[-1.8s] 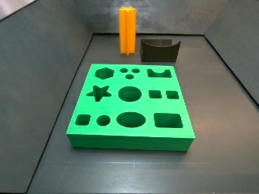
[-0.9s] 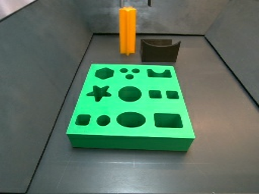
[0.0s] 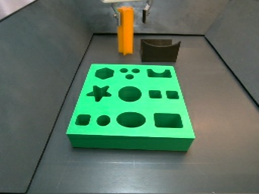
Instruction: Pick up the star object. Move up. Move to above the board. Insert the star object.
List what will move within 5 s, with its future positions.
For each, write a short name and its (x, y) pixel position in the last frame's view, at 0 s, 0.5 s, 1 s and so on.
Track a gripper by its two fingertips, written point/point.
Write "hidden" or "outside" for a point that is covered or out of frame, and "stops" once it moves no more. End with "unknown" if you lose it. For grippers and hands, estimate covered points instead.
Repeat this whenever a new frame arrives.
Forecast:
orange star peg: (125, 31) (125, 31) (125, 31) (125, 31) (124, 31) (125, 29) (125, 20) (125, 9) (125, 1) hidden hidden
gripper: (144, 23)/(122, 26) (142, 25)/(119, 27) (138, 28)/(115, 29) (131, 29)/(121, 30) (133, 28)/(122, 29) (133, 29)/(122, 30) (133, 15)/(123, 16) outside outside outside outside

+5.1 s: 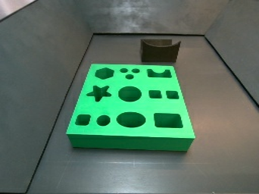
orange star peg: hidden hidden (124, 0) (123, 7) (123, 14) (122, 20) (114, 33) (106, 45) (102, 51) (98, 57) (94, 60)
gripper: outside outside outside outside outside (131, 6)/(110, 2) (122, 35)/(103, 31) (113, 47)/(96, 41) (109, 59)/(92, 54) (104, 62)/(89, 56) (98, 64)/(82, 59)

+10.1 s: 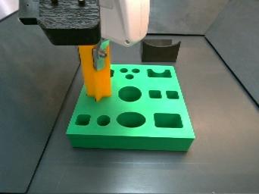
orange star peg: (96, 64) (94, 67) (93, 71) (95, 71) (97, 74) (98, 78) (101, 79) (103, 79) (106, 78) (103, 78) (99, 79)
green shape board: (131, 104) (130, 104) (130, 104) (132, 102) (133, 102) (133, 102) (134, 103) (136, 103) (137, 104) (135, 103) (132, 103)
gripper: (100, 68)/(87, 61) (98, 71)/(85, 65) (98, 74)/(84, 69) (101, 73)/(86, 69) (102, 80)/(90, 74) (104, 85)/(91, 79) (102, 87)/(90, 80) (102, 87)/(91, 79) (108, 85)/(97, 78) (107, 84)/(95, 78) (101, 83)/(88, 78)

